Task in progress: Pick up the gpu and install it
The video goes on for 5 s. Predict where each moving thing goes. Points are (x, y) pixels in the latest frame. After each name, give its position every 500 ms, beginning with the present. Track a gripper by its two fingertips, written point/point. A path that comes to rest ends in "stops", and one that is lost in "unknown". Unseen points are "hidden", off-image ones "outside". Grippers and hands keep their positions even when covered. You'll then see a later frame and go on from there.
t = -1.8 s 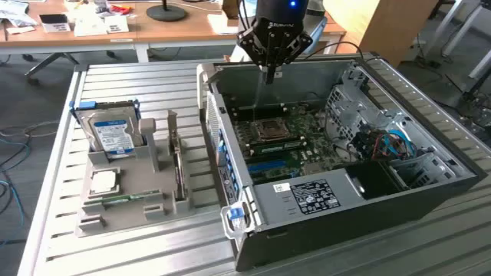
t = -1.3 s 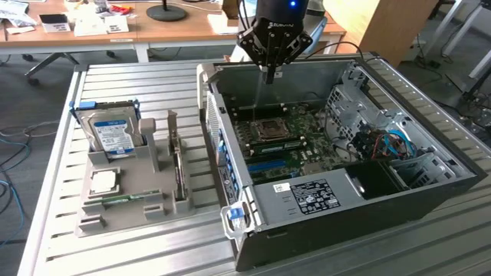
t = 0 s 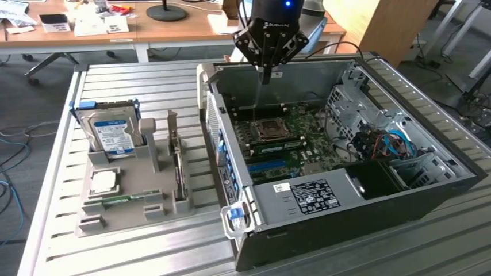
gripper: (263, 82)/(263, 82) (261, 82)/(261, 82) (259, 82)/(259, 82) (256, 82)/(255, 83) (252, 83)/(252, 83) (249, 83)/(249, 83) (245, 84)/(245, 84) (242, 84)/(242, 84) (238, 84)/(237, 84) (233, 85)/(233, 85) (228, 85)/(228, 85)

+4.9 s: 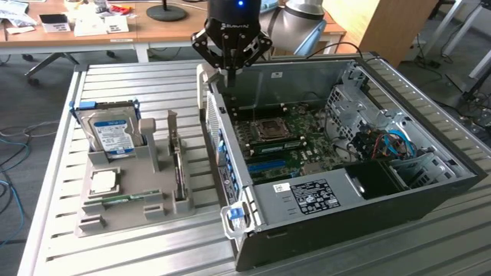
gripper: (229, 85)/(229, 85) (225, 86)/(224, 86) (219, 86)/(219, 86) (213, 87)/(212, 87) (207, 88)/(207, 88) (202, 89)/(202, 89) (197, 89)/(197, 89) (192, 90)/(192, 90) (191, 90)/(190, 90) (190, 90)/(189, 90) (184, 91)/(183, 91)

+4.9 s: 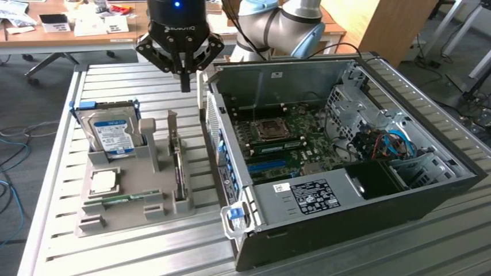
gripper: (185, 91)/(185, 91) (178, 92)/(177, 92) (171, 93)/(171, 93) (170, 93)/(169, 93) (169, 94)/(168, 94) (168, 97)/(168, 97) (168, 101)/(168, 101) (168, 106)/(167, 106) (168, 109)/(168, 109) stops

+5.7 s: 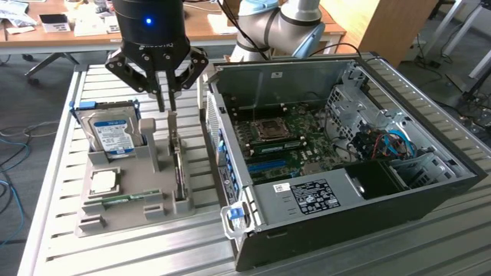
gripper: (169, 110)/(167, 110) (177, 109)/(159, 110) (180, 108)/(156, 110) (180, 108)/(156, 110) (180, 109)/(156, 110) (180, 111)/(156, 112) (180, 113)/(157, 115) (181, 114)/(157, 116) (181, 114)/(157, 116) (181, 115)/(157, 117) (181, 119)/(158, 121)

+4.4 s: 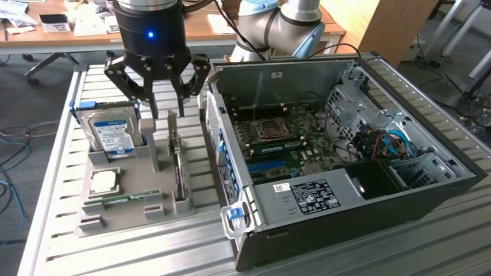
gripper: (181, 115)/(157, 117) (181, 118)/(157, 120) (181, 122)/(158, 124) (182, 126)/(159, 128) (182, 129)/(160, 131) (183, 132)/(160, 134) (183, 132)/(160, 134) (183, 134)/(161, 136) (183, 137)/(161, 139) stops

